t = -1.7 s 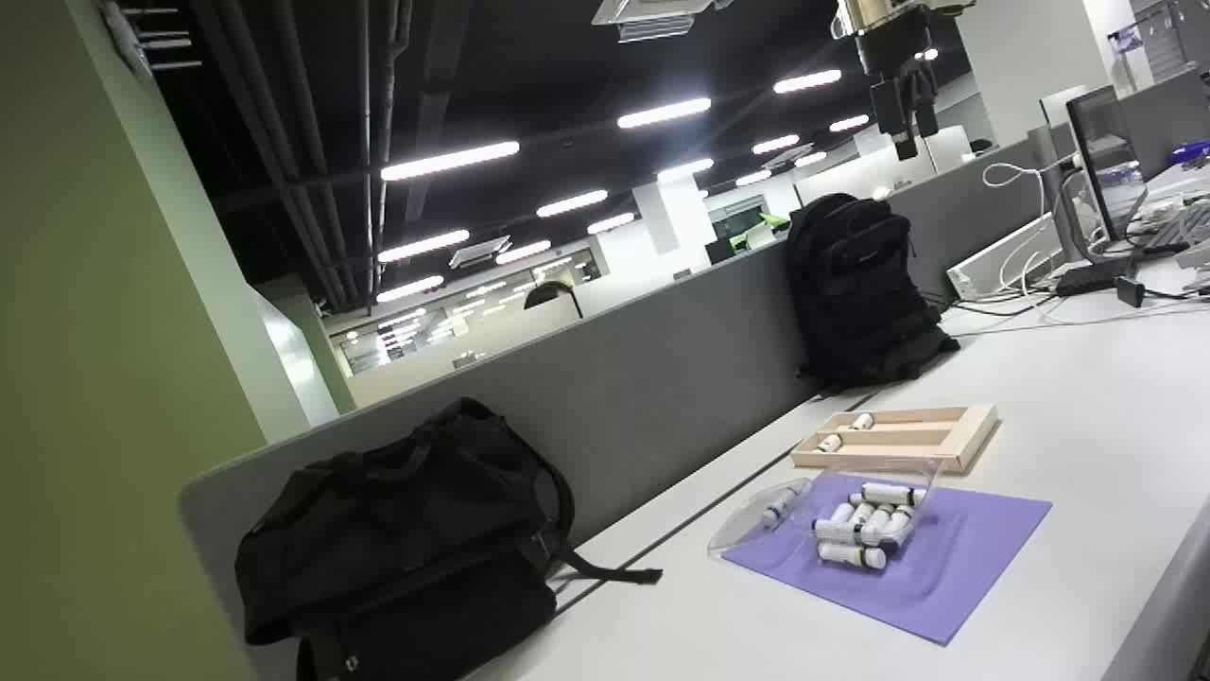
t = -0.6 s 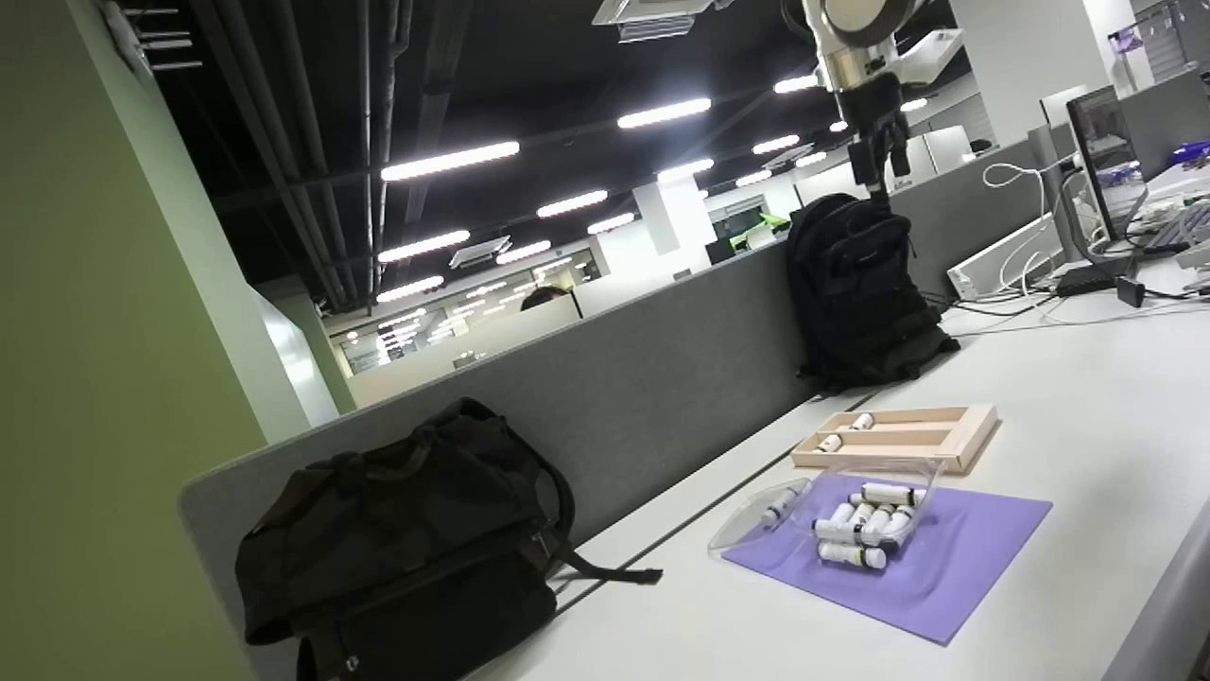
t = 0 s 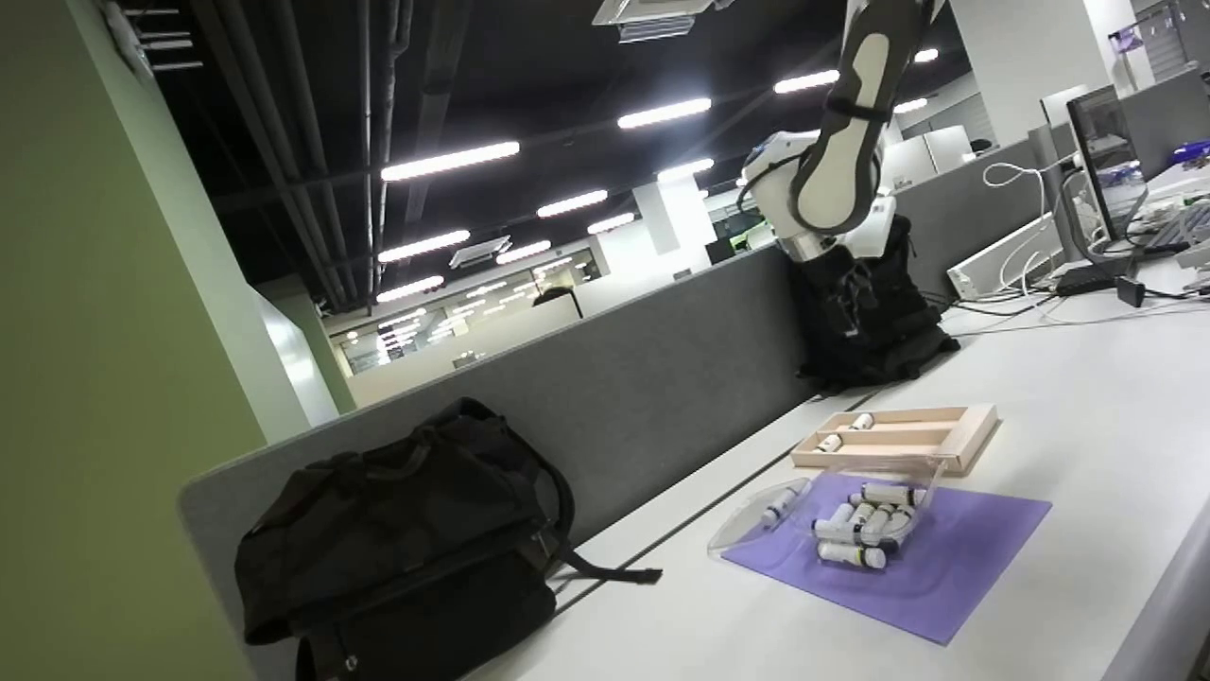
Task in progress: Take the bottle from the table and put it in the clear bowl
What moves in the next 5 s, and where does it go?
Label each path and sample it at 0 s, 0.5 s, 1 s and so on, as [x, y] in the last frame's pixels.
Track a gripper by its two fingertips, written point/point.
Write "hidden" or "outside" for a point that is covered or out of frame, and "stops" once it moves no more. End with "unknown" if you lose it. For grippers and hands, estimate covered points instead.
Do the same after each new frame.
gripper: [868, 309]/[860, 341] [849, 365]/[847, 401] [846, 372]/[844, 409] [864, 399]/[865, 437] [852, 427]/[843, 463] [849, 442]/[832, 476] [857, 455]/[828, 482] [862, 459]/[821, 477] [869, 457]/[824, 472] [867, 445]/[833, 465] [850, 452]/[835, 464]

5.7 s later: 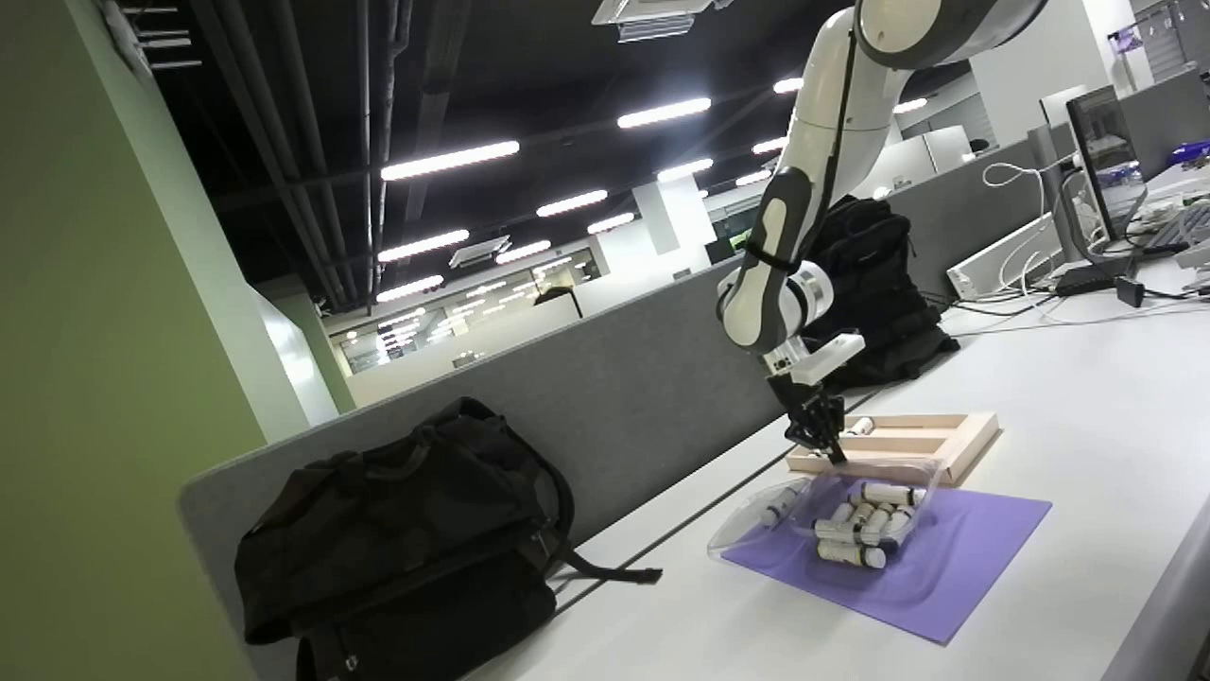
gripper: [842, 461]/[838, 465] [849, 469]/[838, 479] [847, 466]/[820, 486] [846, 464]/[804, 482] [854, 475]/[807, 488] [849, 476]/[800, 484] [838, 479]/[788, 486] [824, 486]/[774, 492] [813, 496]/[762, 503] [812, 498]/[760, 505] [801, 505]/[746, 507]

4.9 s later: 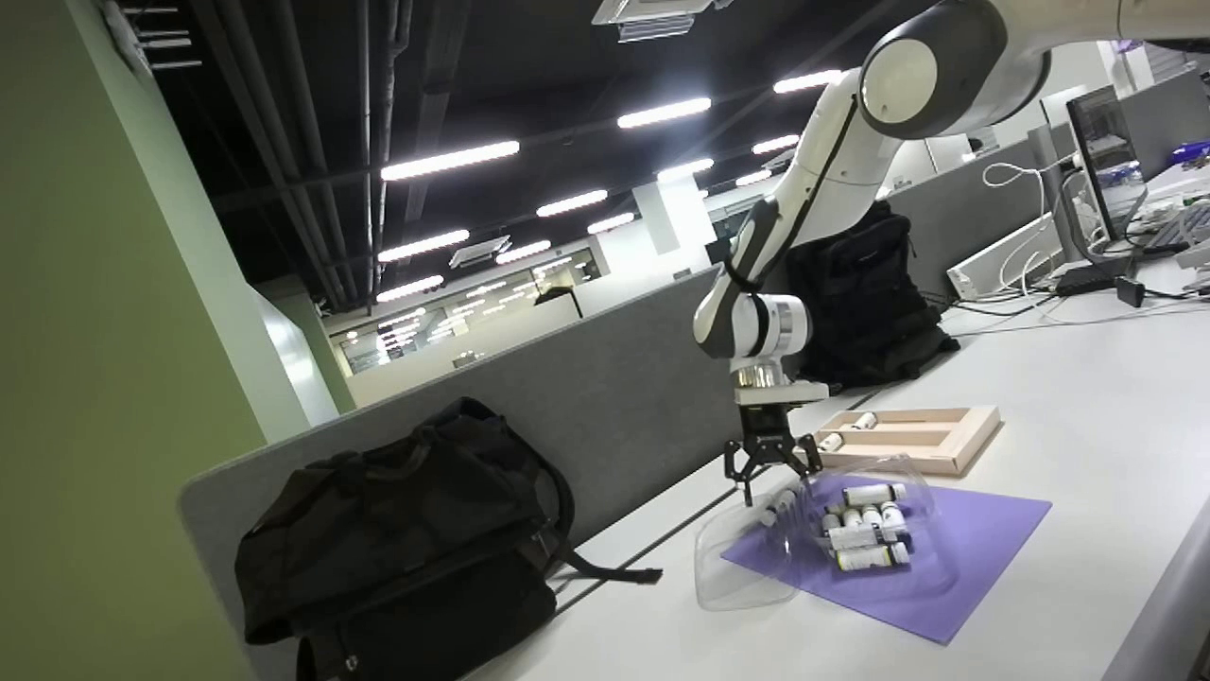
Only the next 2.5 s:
small white bottle: [777, 507] [776, 506] [774, 504] [780, 495] [815, 453] [847, 414]
gripper: [807, 502]/[754, 507] [792, 511]/[738, 507] [791, 518]/[761, 517] [786, 510]/[762, 508] [809, 445]/[783, 447] [878, 437]/[849, 445]

